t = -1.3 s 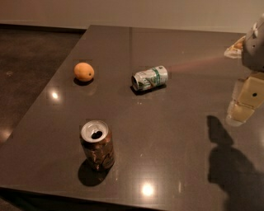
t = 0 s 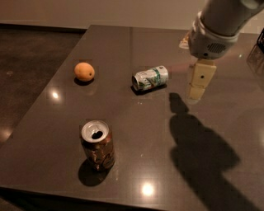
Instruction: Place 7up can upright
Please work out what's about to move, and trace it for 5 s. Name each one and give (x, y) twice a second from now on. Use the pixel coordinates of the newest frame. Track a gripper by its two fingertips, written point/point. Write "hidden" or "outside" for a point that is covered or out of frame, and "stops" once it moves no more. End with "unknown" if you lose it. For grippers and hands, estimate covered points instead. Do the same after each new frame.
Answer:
silver and green 7up can: (150, 79) (150, 79) (150, 79) (150, 79) (150, 79) (150, 79) (149, 78) (148, 74) (147, 70) (151, 70) (152, 73)
robot gripper: (192, 102)/(180, 46) (177, 101)/(163, 51) (167, 100)/(151, 55) (162, 97)/(145, 57) (160, 96)/(142, 57) (152, 89)/(143, 66) (149, 84)/(142, 68) (147, 79)/(141, 64) (146, 74)/(142, 60) (149, 74)/(146, 60) (150, 77)/(150, 63)

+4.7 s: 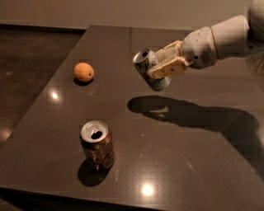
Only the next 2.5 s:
silver and green 7up can: (152, 70) (153, 74) (153, 81) (153, 87) (153, 89) (153, 90)
robot gripper: (150, 74)/(148, 60) (151, 79)/(151, 64) (151, 85)/(152, 71) (151, 91)/(153, 78) (151, 93)/(154, 80) (151, 95)/(154, 81)

